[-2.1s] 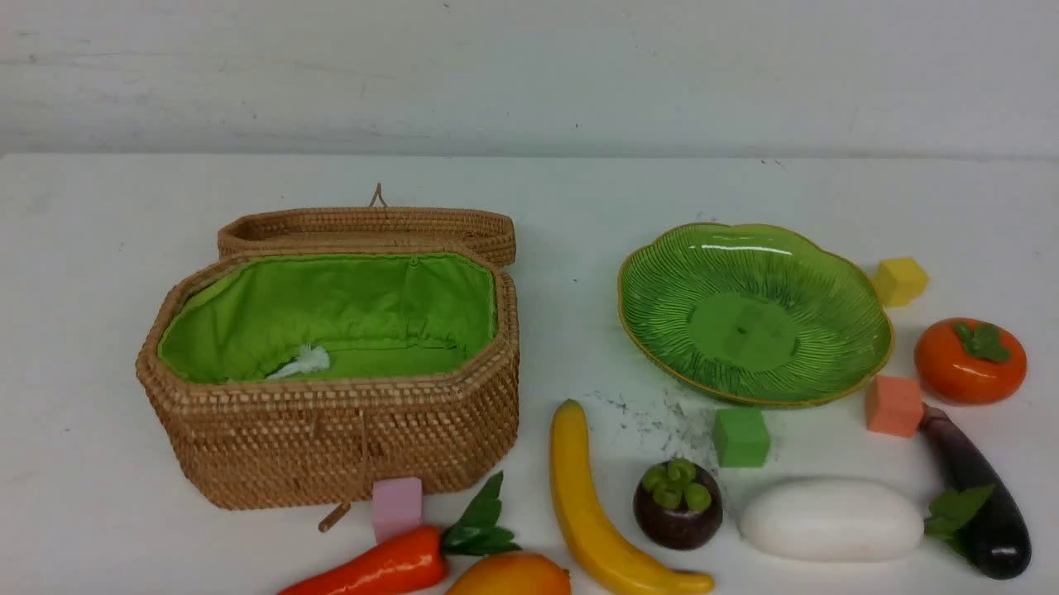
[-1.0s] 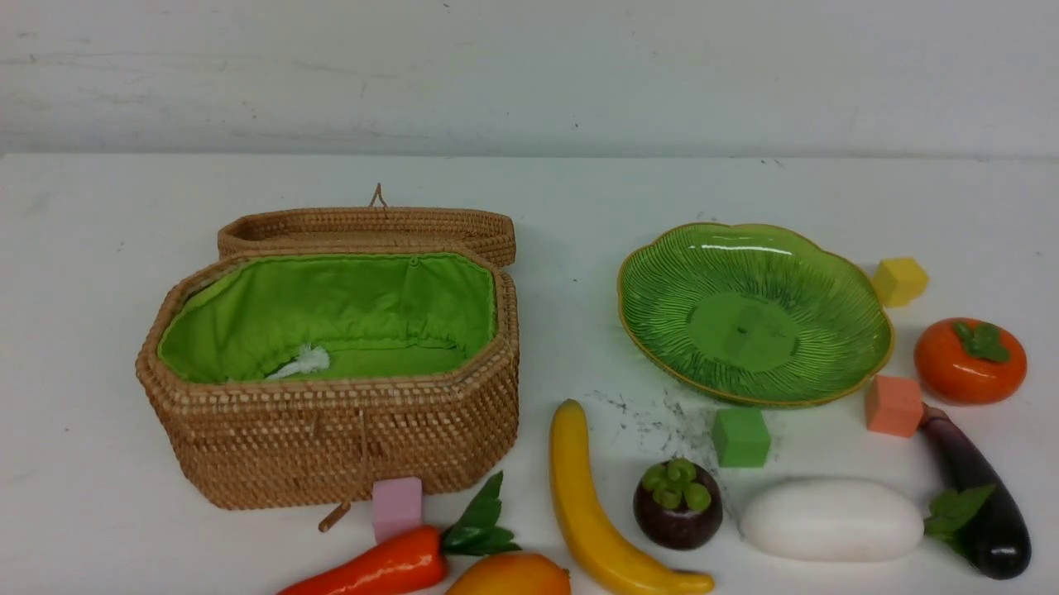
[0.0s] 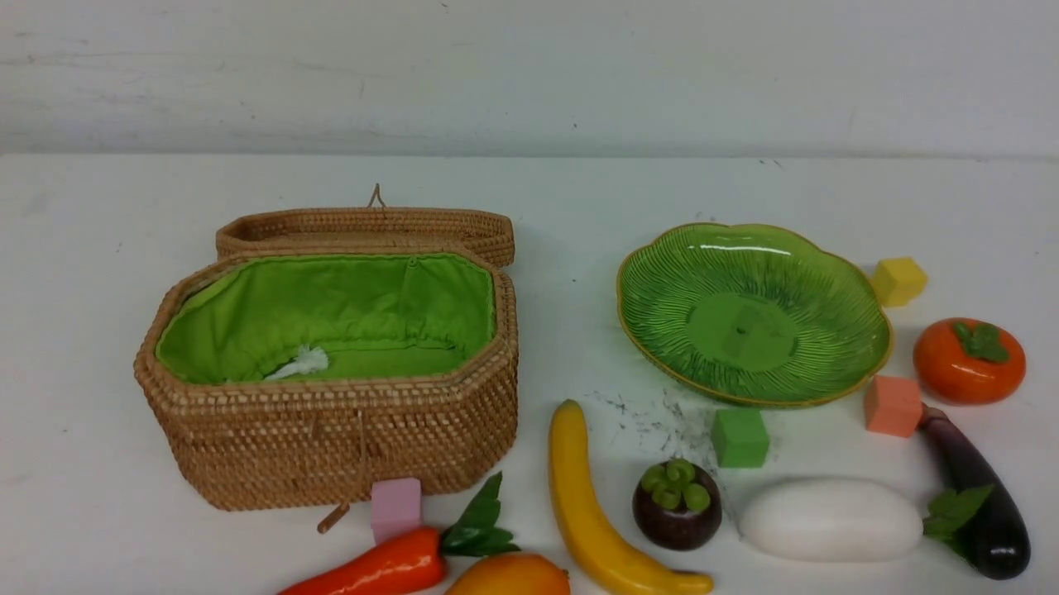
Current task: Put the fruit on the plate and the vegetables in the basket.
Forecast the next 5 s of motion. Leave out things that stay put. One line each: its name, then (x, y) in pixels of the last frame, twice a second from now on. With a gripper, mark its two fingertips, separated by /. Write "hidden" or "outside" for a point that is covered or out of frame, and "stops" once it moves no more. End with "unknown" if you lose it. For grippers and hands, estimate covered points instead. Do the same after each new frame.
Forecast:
orange persimmon: (970, 360) (970, 360) (970, 360) (970, 360) (970, 360) (962, 355) (949, 346) (932, 180) (820, 207) (743, 265) (749, 275)
robot's right gripper: outside outside outside outside outside (993, 339)/(1047, 386) (954, 329)/(989, 365) (1011, 137)/(1041, 176) (740, 241)/(771, 263) (740, 240)/(788, 268) (915, 183)/(975, 200)

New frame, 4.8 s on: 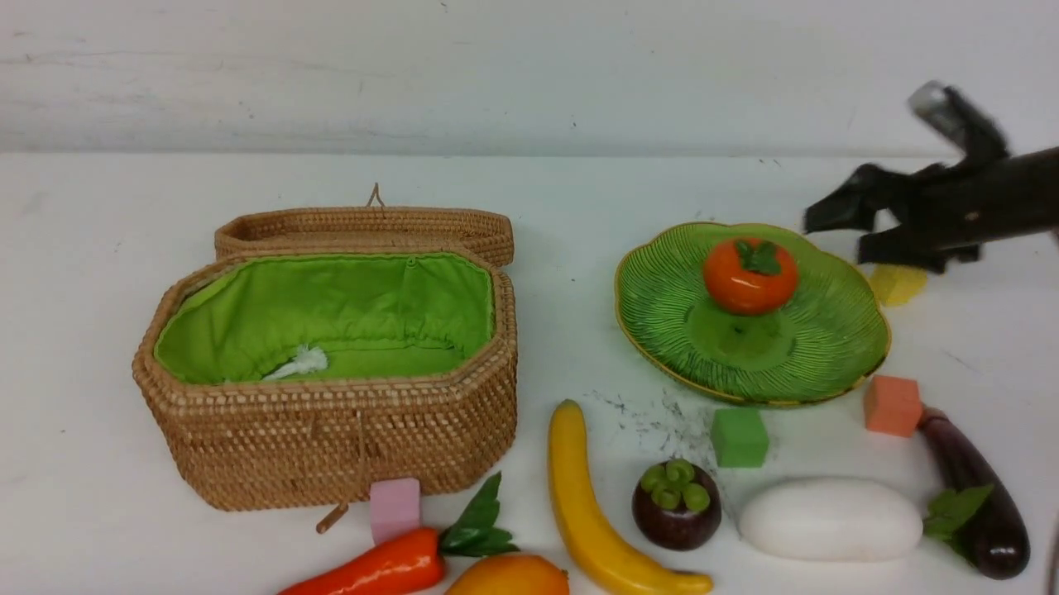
purple eggplant: (980, 497) (980, 497) (984, 498) (973, 432) (831, 91) (391, 212) (364, 365) (367, 394) stops
white radish with green leaves: (849, 521) (849, 521) (849, 521) (849, 521) (849, 521) (849, 521) (849, 521) (849, 521) (849, 521) (750, 441) (627, 341)
robot's right gripper: (797, 223)/(843, 252) (965, 277)/(1043, 286) (964, 446)/(1042, 448) (959, 477)/(1010, 481) (781, 86)/(829, 69) (322, 211)/(354, 179) (326, 262)/(380, 201) (724, 178)/(788, 152) (928, 549)/(920, 475) (867, 536)/(847, 463) (878, 521)/(861, 457)

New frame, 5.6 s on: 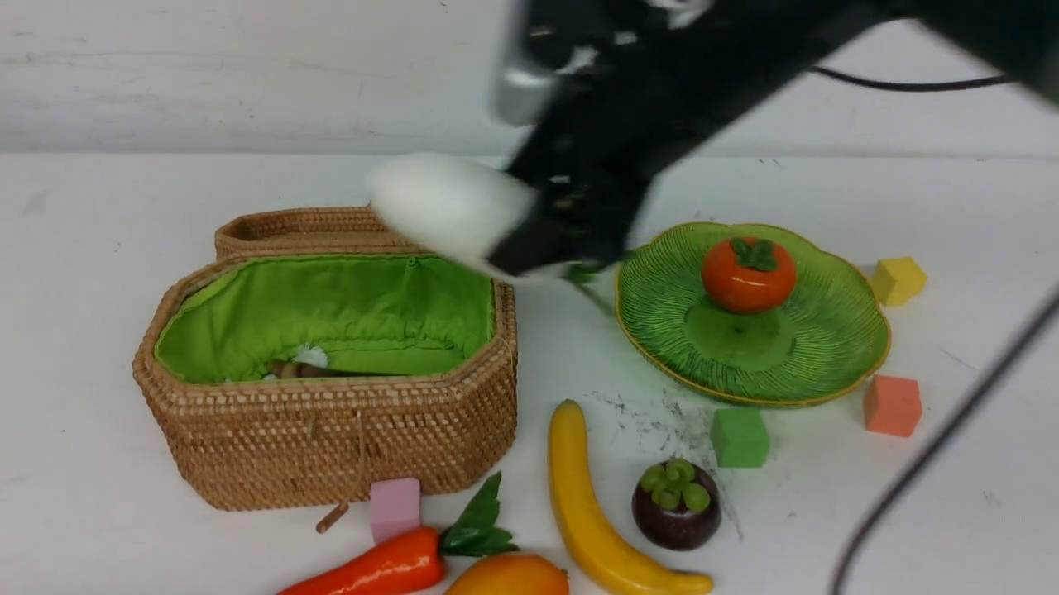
white radish with green leaves: (480, 221) (372, 332) (326, 390) (324, 398) stops
dark purple mangosteen: (677, 504) (677, 504) (677, 504) (675, 504) (673, 504) (673, 509) (674, 516) (675, 524) (680, 522) (677, 418) (865, 246)
robot's right gripper: (509, 260)/(513, 189) (345, 308)/(366, 238) (475, 161)/(523, 119) (652, 452)/(727, 418) (638, 503)/(716, 484) (634, 496)/(695, 484) (636, 498)/(694, 486) (667, 489)/(689, 484) (670, 486)/(692, 481) (670, 401)/(692, 395) (873, 214)/(895, 217)

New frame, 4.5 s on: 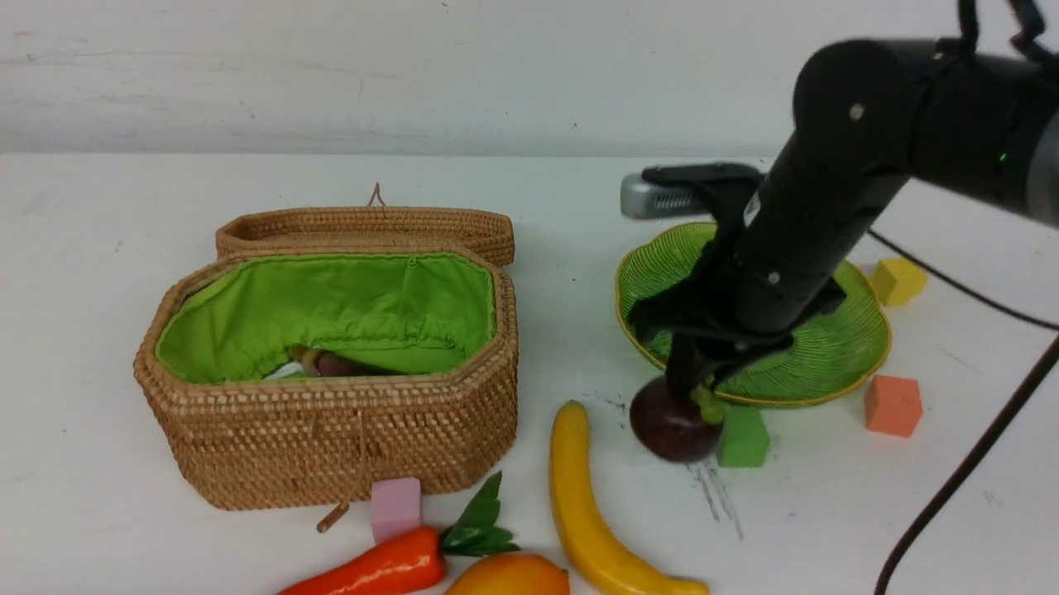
dark purple mangosteen: (677, 418) (865, 246) (827, 289) (814, 311) (784, 339) (801, 321) stops
yellow banana: (599, 526) (599, 526) (599, 526) (599, 526) (599, 526) (599, 526) (599, 526) (602, 519) (624, 415) (646, 311) (659, 271)
robot's right gripper: (670, 401)/(692, 395) (873, 214)/(895, 217) (838, 264)/(857, 268) (819, 242)/(889, 258) (894, 98)/(961, 106) (700, 474)/(740, 423) outside/(665, 559) outside/(638, 557) (627, 359)/(660, 336) (636, 339)/(665, 325) (636, 314)/(672, 302)

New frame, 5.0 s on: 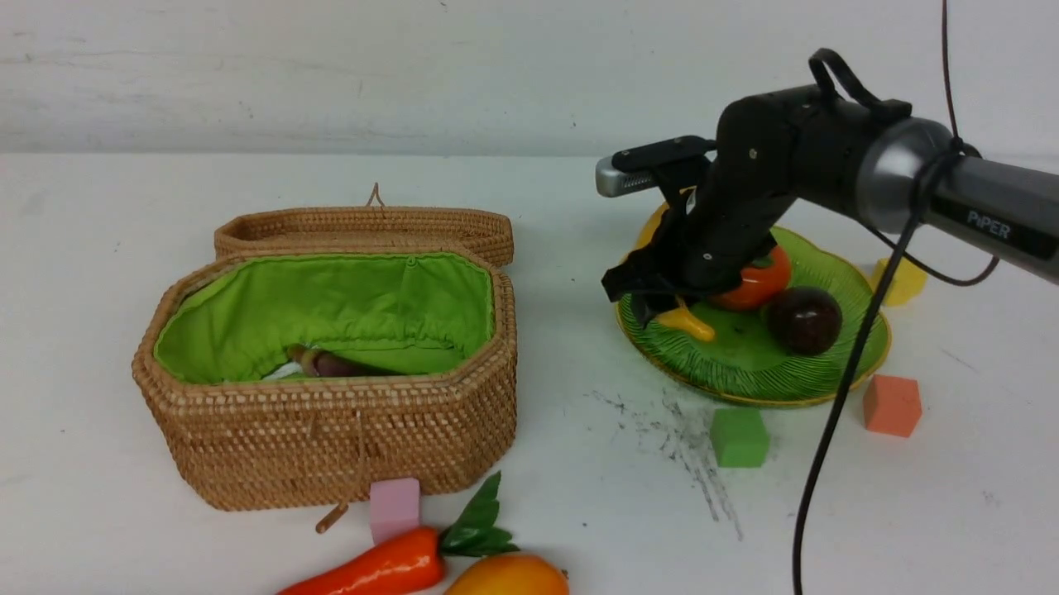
yellow banana: (659, 271) (713, 331) stops
robot's right gripper: (636, 314)/(672, 302) (655, 224)/(719, 202) (947, 94)/(947, 94) outside outside outside outside stops

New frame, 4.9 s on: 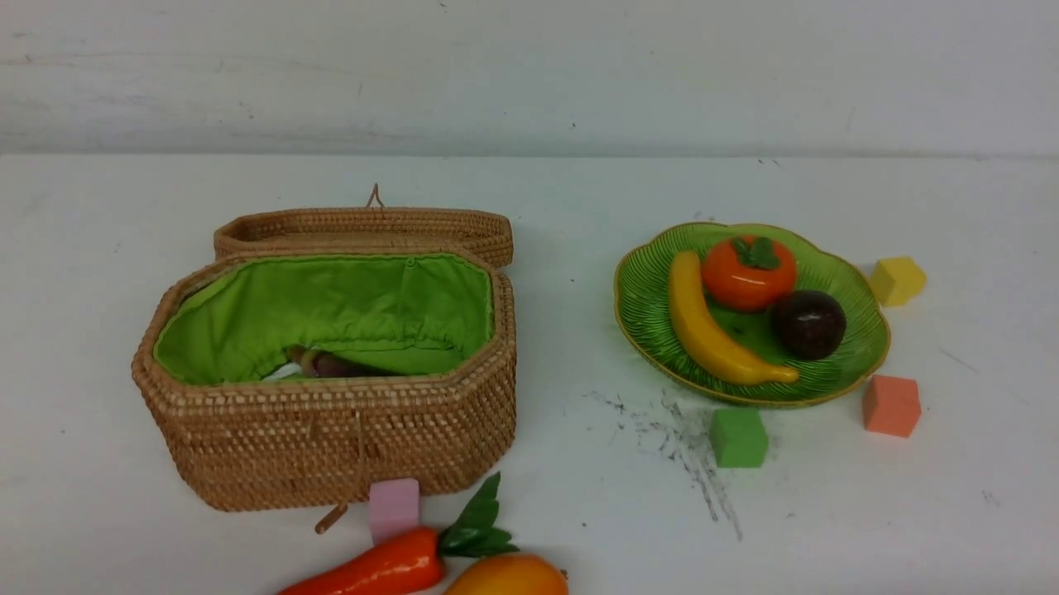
orange carrot with green leaves: (402, 557) (402, 557) (402, 557) (402, 557) (402, 557) (402, 557) (410, 550) (392, 544) (315, 288) (327, 310) (341, 347)
robot's left gripper: outside outside outside/(9, 466) (182, 567)/(218, 570) (247, 572)/outside (319, 528)/(337, 579) (333, 575)/outside (302, 582)/outside (221, 267)/(234, 311) (267, 266)/(272, 303) (234, 241)/(268, 327)

